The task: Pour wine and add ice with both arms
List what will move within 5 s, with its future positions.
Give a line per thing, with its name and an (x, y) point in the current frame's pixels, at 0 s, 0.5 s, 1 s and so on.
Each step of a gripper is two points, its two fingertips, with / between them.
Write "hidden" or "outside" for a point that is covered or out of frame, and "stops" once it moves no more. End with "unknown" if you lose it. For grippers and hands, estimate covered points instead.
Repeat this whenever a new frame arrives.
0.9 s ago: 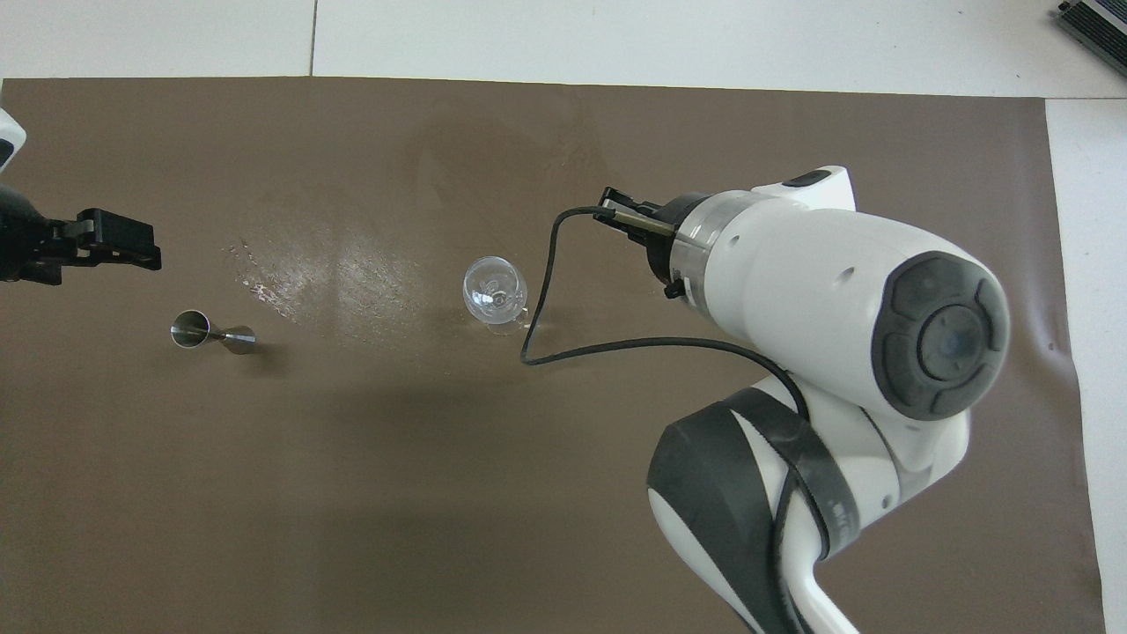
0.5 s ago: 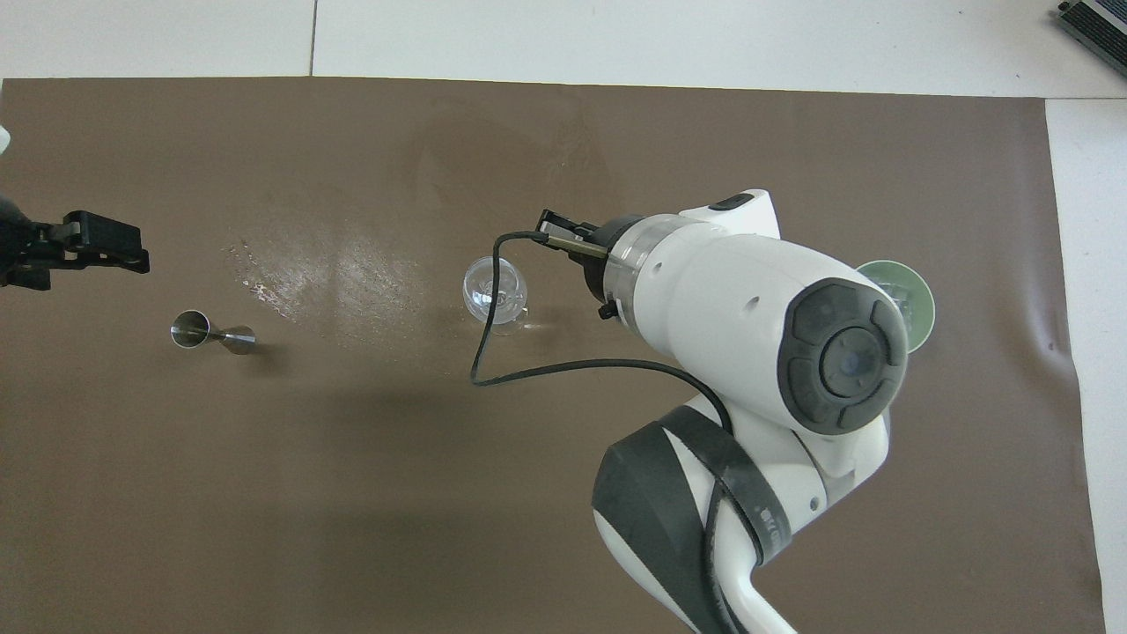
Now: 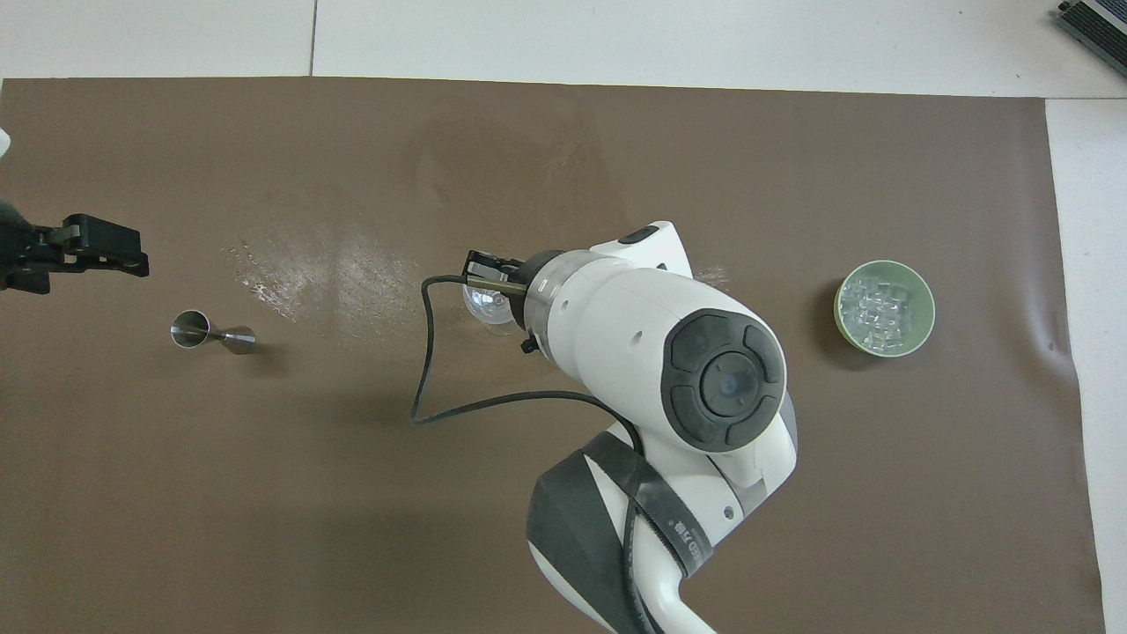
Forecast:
robot's left gripper: (139, 265)/(46, 282) (114, 260)/(20, 280) (86, 258)/outside (95, 264)/(0, 282) stops
robot's right gripper: (514, 272)/(495, 267) (511, 276)/(494, 271) (504, 266)/(487, 261) (500, 266)/(483, 261) (497, 271)/(479, 267) (500, 270)/(475, 264) (510, 270)/(463, 259) (579, 223)/(504, 197) (730, 207)/(653, 183) (848, 207)/(764, 186) (949, 232)/(858, 211)

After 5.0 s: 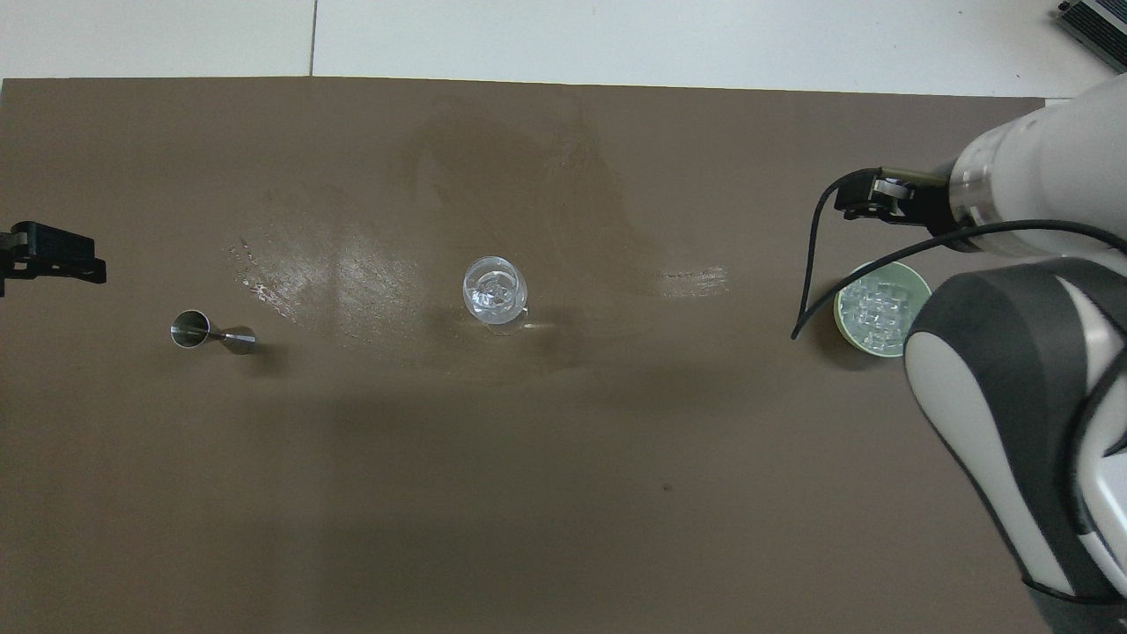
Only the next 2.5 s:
robot's right gripper: (939, 230)/(849, 208) (1028, 257)/(930, 244) (1115, 290)/(1012, 276) outside/(1041, 283) outside/(1040, 306) outside/(1032, 308)

